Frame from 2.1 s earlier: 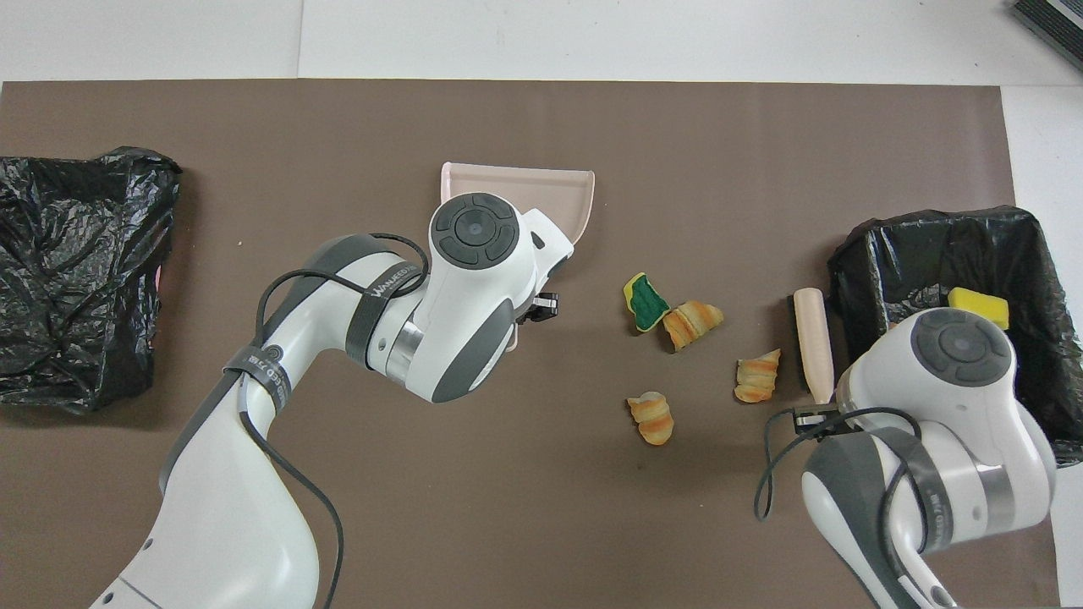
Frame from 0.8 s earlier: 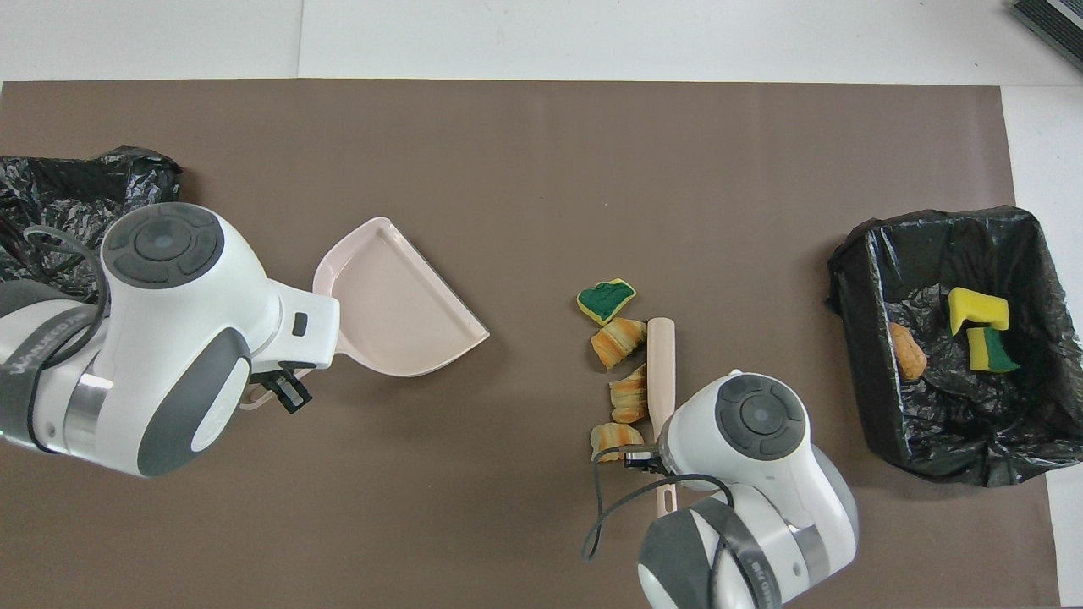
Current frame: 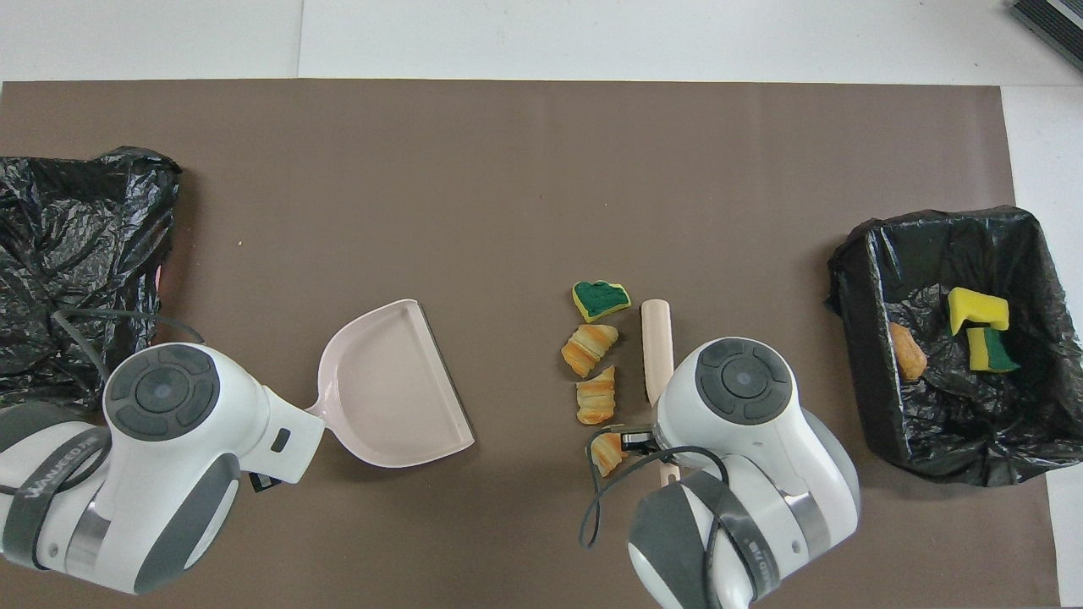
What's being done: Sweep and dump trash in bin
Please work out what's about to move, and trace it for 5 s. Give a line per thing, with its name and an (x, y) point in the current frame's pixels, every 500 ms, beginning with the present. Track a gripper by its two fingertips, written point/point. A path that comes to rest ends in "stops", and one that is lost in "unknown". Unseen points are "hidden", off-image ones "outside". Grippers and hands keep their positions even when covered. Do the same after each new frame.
pink dustpan: (377, 391) (412, 394) (421, 391) (421, 391) (421, 391) (425, 393) (429, 396) (431, 397) (431, 397) (431, 383) (408, 356)
beige hand brush: (662, 399) (694, 353) (612, 362) (508, 399) (557, 414) (639, 459) (625, 485) (561, 454) (493, 440) (527, 430) (581, 422)
green and yellow sponge: (599, 299) (596, 300) (555, 305) (438, 356) (411, 367) (415, 371) (419, 374) (423, 375) (416, 377) (419, 366) (390, 341)
striped croissant piece: (587, 348) (586, 349) (567, 359) (448, 411) (421, 423) (425, 425) (429, 429) (431, 430) (430, 431) (436, 417) (412, 391)
striped croissant piece: (596, 396) (596, 396) (596, 396) hidden (594, 398) (594, 398) (575, 390) (536, 373) (459, 343) (455, 327) (423, 297)
striped croissant piece: (611, 448) (611, 448) (611, 448) hidden (611, 448) (611, 448) (588, 439) (540, 421) (454, 411) (474, 402) (454, 375)
robot's left gripper: (269, 445)/(262, 423) (304, 442)/(297, 420) (314, 437)/(308, 416) (316, 438)/(309, 416) (316, 438)/(309, 416) (318, 439)/(312, 418) (324, 444)/(318, 422) (327, 445)/(320, 424) (327, 446)/(320, 424) (335, 442)/(327, 421) (317, 422)/(307, 403)
robot's right gripper: (677, 447)/(659, 447) (722, 395)/(705, 400) (640, 401)/(624, 408) (527, 454)/(511, 459) (572, 467)/(553, 469) (647, 515)/(629, 510) (643, 554)/(625, 549) (574, 507)/(556, 506) (509, 494)/(491, 497) (540, 492)/(521, 495) (614, 483)/(595, 486)

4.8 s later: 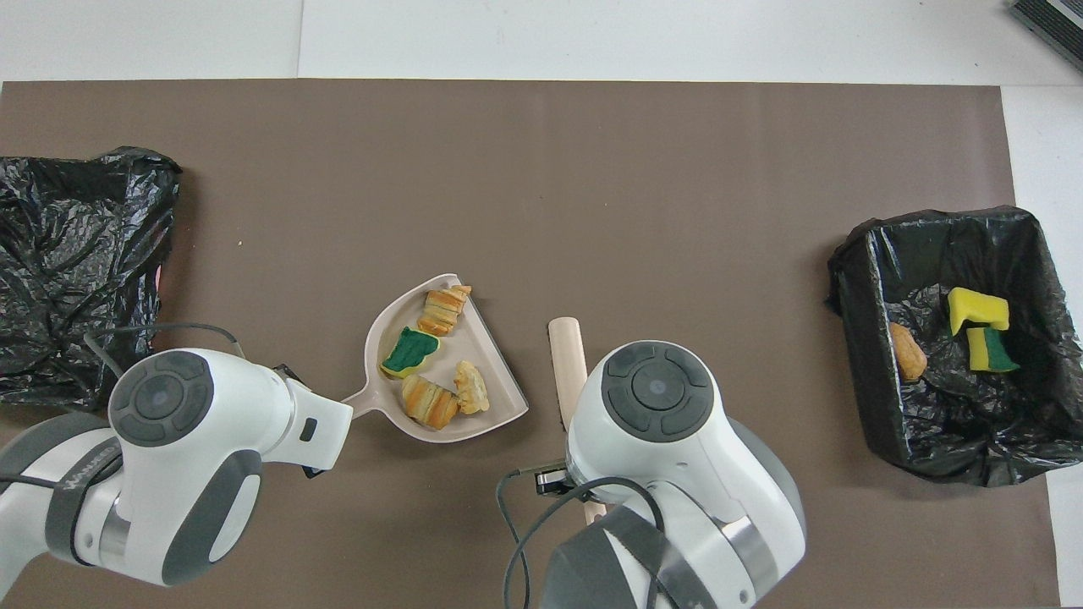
pink dustpan: (426, 367) (362, 334) (215, 298) (58, 286) (0, 309) (0, 301) (0, 296) hidden hidden hidden (5, 259)
beige hand brush: (579, 418) (579, 433) (520, 479) (509, 487) stops
green and yellow sponge: (408, 350) (346, 321) (198, 287) (49, 271) hidden hidden hidden hidden hidden (19, 252) hidden
striped croissant piece: (428, 401) (371, 370) (226, 339) (69, 325) hidden hidden (91, 249) stops
striped croissant piece: (443, 310) (375, 271) (231, 231) (93, 213) hidden hidden (27, 309) (44, 298) (52, 293) (52, 294) hidden
striped croissant piece: (470, 387) (412, 349) (275, 312) (125, 299) hidden hidden (35, 217) (32, 224) (30, 228) (30, 228) hidden
robot's left gripper: (327, 430)/(318, 410) (269, 412)/(257, 393) (102, 391)/(88, 371) outside outside outside outside outside outside outside outside
robot's right gripper: (603, 483)/(583, 487) (599, 496)/(580, 499) (531, 538)/(513, 540) (568, 503)/(507, 508) (674, 425)/(596, 445) (849, 321)/(769, 350) (1006, 276)/(916, 291) (1049, 296)/(957, 296) (1050, 300)/(958, 300) (1051, 299)/(958, 297) (1041, 296)/(947, 293)

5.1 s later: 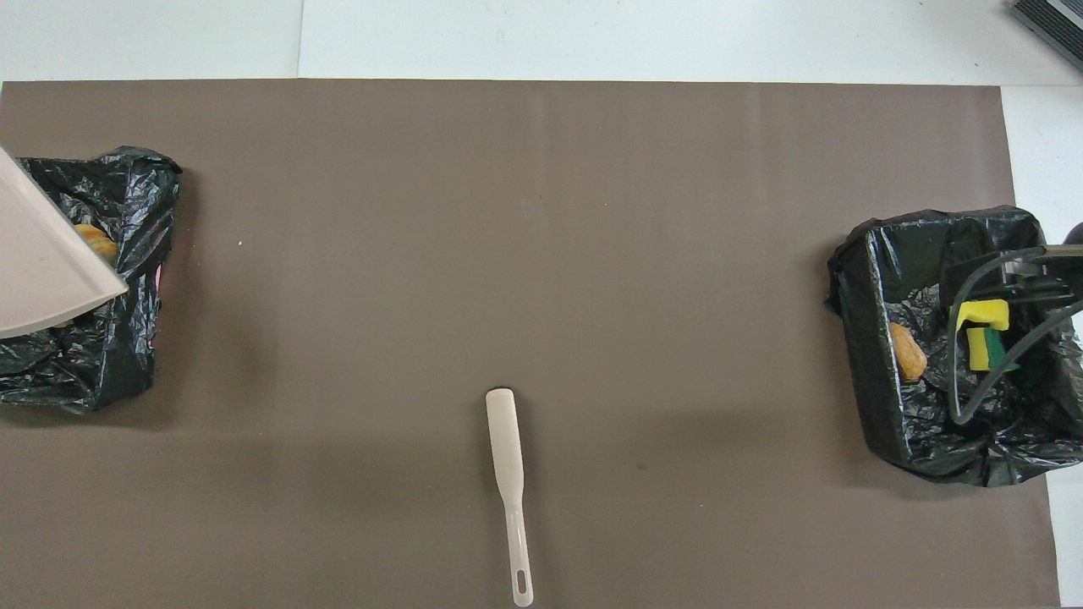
pink dustpan: (5, 259) (133, 207) (319, 210) (456, 221) (506, 232) (529, 254) stops
robot's left gripper: outside (26, 334)/outside (269, 327)/(241, 320) (437, 339)/(412, 335) (515, 330)/(493, 329) (537, 350)/(515, 349) (540, 345)/(502, 344) (481, 301)/(415, 311) (332, 293)/(257, 304) (218, 325)/(131, 321) (151, 346)/(59, 341)

